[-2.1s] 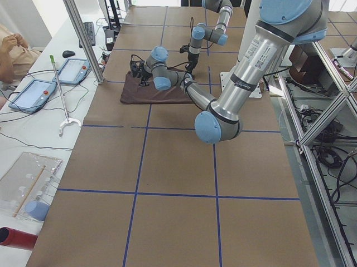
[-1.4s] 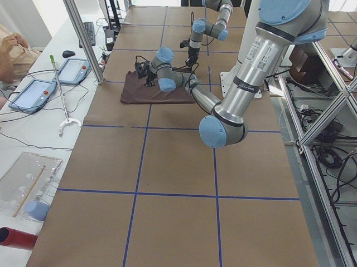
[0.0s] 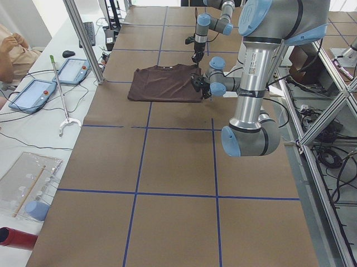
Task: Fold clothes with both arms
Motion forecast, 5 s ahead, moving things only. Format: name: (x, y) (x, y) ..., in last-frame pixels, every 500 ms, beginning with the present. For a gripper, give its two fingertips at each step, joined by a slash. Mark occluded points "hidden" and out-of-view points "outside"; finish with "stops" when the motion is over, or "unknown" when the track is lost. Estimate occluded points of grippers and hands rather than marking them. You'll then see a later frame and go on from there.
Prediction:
robot's left gripper: (202, 100)/(197, 92) (201, 102)/(197, 95) (201, 103)/(197, 97) (200, 101)/(198, 98) (201, 86)/(201, 86) (189, 73)/(189, 73) (167, 74)/(167, 73) (145, 81)/(145, 81) (130, 90)/(128, 81) (134, 98)/(134, 88) (123, 123)/(129, 114)
robot's right gripper: (196, 67)/(196, 67) (196, 67)/(197, 67) (196, 67)/(197, 67) (197, 67)/(197, 67) (201, 64)/(201, 64) (196, 56)/(197, 56) (175, 54)/(176, 53) (152, 63)/(153, 63) (136, 56)/(140, 54) (142, 42)/(148, 38) (151, 16)/(152, 10)

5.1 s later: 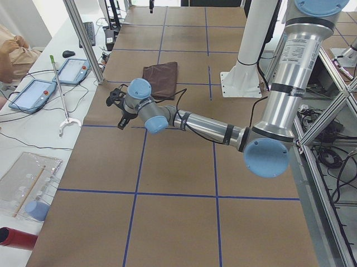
robot's left gripper: (120, 131)/(127, 122) (122, 154)/(130, 144) (121, 153)/(132, 139) (126, 150)/(137, 135) (126, 145)/(137, 131) (126, 138)/(138, 125) (131, 129)/(143, 116) (148, 118)/(161, 106) (156, 131)/(167, 118) (160, 147)/(169, 132) (156, 149)/(166, 134)
robot's right gripper: (153, 12)/(154, 6) (161, 6)/(161, 2) (160, 6)/(161, 2) (161, 6)/(161, 2) (160, 6)/(161, 2) (159, 6)/(160, 2) (160, 8)/(160, 4) (160, 7)/(160, 3) (161, 5)/(161, 0) (164, 7)/(164, 3) (166, 8)/(166, 3)

